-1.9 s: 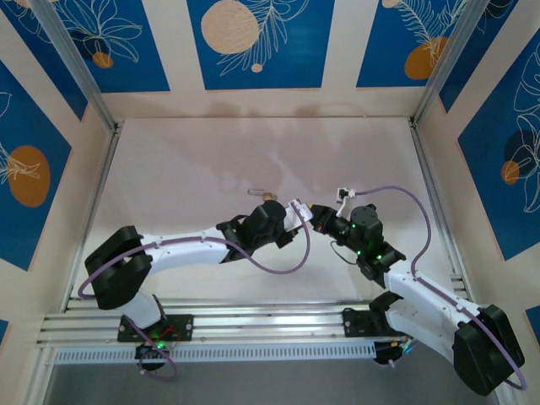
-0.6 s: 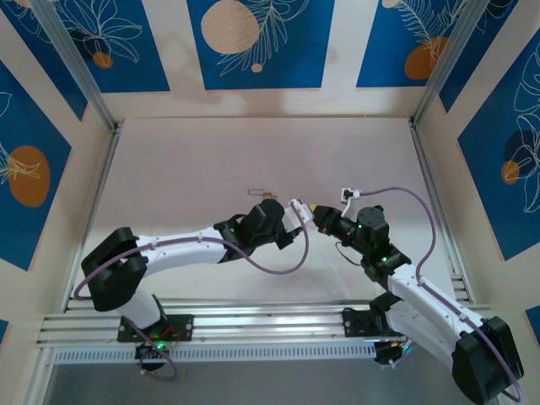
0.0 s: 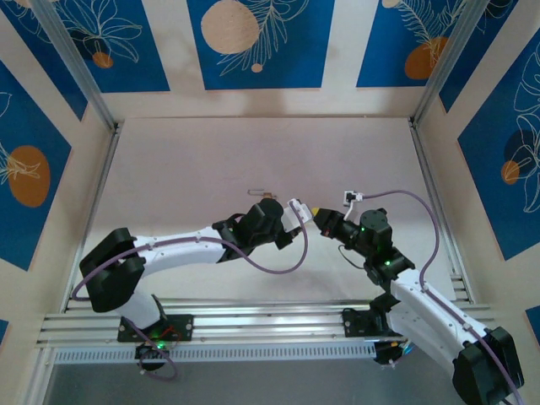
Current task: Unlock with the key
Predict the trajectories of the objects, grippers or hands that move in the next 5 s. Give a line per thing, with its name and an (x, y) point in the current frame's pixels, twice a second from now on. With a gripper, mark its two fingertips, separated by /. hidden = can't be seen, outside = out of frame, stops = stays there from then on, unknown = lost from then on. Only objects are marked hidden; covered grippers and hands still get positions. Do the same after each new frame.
small silver key: hidden (311, 237) (321, 252) stops
robot's left gripper: (299, 217)/(301, 221) (296, 220)/(298, 224) (294, 221)/(296, 225) (280, 231)/(282, 234) (276, 232)/(278, 235) (271, 240)/(274, 244) (276, 241)/(278, 245) stops
robot's right gripper: (314, 210)/(314, 210) (323, 202)/(323, 202) (326, 205)/(327, 205) (331, 220)/(332, 220) (326, 231)/(327, 231) (321, 244)/(326, 245) (318, 247)/(322, 248) stops

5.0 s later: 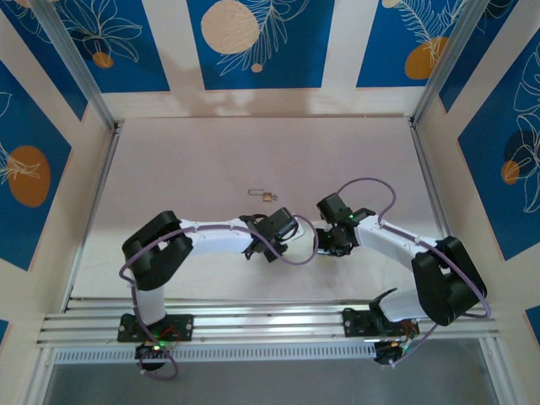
small silver key: (321, 252) hidden hidden (305, 213) (305, 213) (305, 212) (305, 212) (305, 213) (306, 213) (308, 218) hidden
robot's left gripper: (275, 240)/(279, 246) (274, 238)/(280, 248) (272, 222)/(284, 243) (285, 213)/(296, 232) (297, 214)/(304, 225) (300, 212)/(302, 215) (301, 213)/(301, 214) stops
robot's right gripper: (320, 250)/(321, 250) (323, 239)/(324, 239) (322, 220)/(322, 220) (311, 212)/(311, 212) (305, 209)/(306, 209) (304, 209)/(305, 209) (306, 209)/(306, 209) (307, 210)/(308, 211) (308, 210)/(308, 210) (310, 214)/(310, 214) (309, 211)/(313, 212)

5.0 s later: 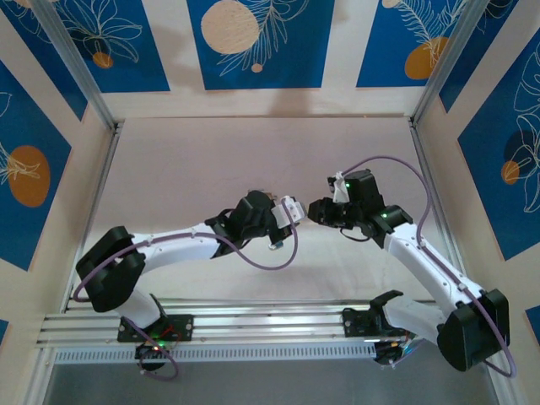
small silver key: hidden (306, 219) (300, 215) hidden hidden hidden hidden (303, 215) (313, 213) (322, 218) (325, 219)
robot's left gripper: (299, 216)/(299, 216) (296, 215)/(297, 215) (297, 222)/(297, 222) (299, 222)/(299, 222) (298, 222)/(298, 222) (298, 224)/(298, 224) (297, 224)/(298, 225) (278, 216)/(285, 232) (270, 211)/(277, 226) (275, 235)/(280, 247) (275, 240)/(279, 249)
robot's right gripper: (308, 211)/(312, 212) (308, 216)/(313, 216) (302, 214)/(307, 212) (301, 213)/(304, 212) (300, 216)/(302, 215) (300, 217)/(301, 217) (300, 217)/(301, 217) (306, 211)/(306, 211) (315, 209)/(316, 209) (325, 212)/(325, 212) (328, 213)/(328, 213)

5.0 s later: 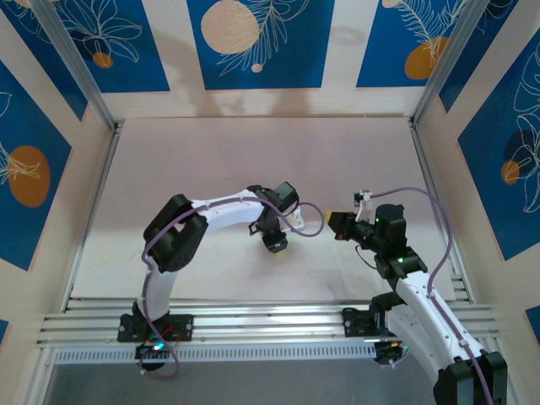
small blue padlock: (276, 246) hidden hidden hidden hidden (301, 213) stops
small silver key: (325, 219) (325, 219) (324, 220) (325, 219) (325, 212) (314, 208) (306, 208) (304, 208) stops
robot's left gripper: (275, 240)/(279, 249) (275, 242)/(277, 246) (276, 242)/(277, 245) (281, 235)/(282, 238) (287, 220)/(289, 222) (293, 213)/(295, 215) stops
robot's right gripper: (328, 213)/(328, 213) (328, 214)/(329, 214) (328, 214)/(329, 214) (329, 216)/(329, 216) (330, 207)/(330, 208) (318, 203)/(318, 203) (310, 204)/(310, 204) (308, 202)/(308, 202) stops

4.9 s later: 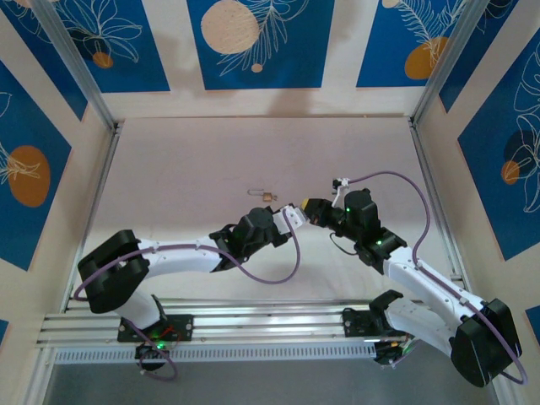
robot's right gripper: (304, 203)/(305, 203) (305, 204)/(305, 204) (307, 204)/(307, 204) (306, 205)/(307, 205) (304, 209)/(304, 209) (302, 209)/(302, 209) (300, 210)/(300, 210) (296, 215)/(296, 215) (300, 207)/(306, 207) (312, 211)/(318, 212) (306, 216)/(310, 217)

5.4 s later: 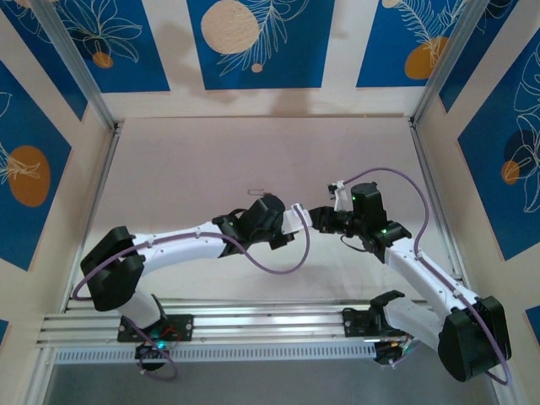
robot's left gripper: (296, 223)/(296, 225) (293, 224)/(294, 226) (288, 226)/(289, 228) (291, 226)/(292, 228) (289, 223)/(290, 225) (288, 216)/(289, 218) (287, 216)/(287, 217) (298, 220)/(299, 221) (299, 224)/(299, 226) (299, 224)/(300, 226) (276, 205)/(281, 217)
robot's right gripper: (305, 216)/(307, 216) (301, 217)/(302, 217) (296, 219)/(296, 219) (296, 220)/(297, 220) (294, 218)/(295, 218) (294, 212)/(294, 213) (293, 212)/(294, 213) (301, 209)/(308, 214) (306, 218)/(311, 220) (303, 223)/(305, 223) (305, 221)/(306, 221)

